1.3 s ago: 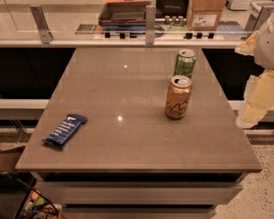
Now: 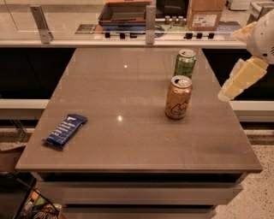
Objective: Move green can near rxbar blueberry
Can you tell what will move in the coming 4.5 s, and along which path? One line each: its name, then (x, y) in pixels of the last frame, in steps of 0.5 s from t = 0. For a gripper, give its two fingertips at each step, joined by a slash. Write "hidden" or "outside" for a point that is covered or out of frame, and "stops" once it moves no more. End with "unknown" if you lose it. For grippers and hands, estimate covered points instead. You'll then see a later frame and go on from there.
green soda can: (185, 66) (185, 66) (185, 66) (182, 66) (174, 64) stops
robot gripper: (222, 98)/(232, 75) (214, 94)/(224, 75) (206, 90)/(217, 75) (189, 90)/(196, 76) (176, 86)/(181, 73) (176, 85)/(180, 72) (175, 84)/(180, 72) stops

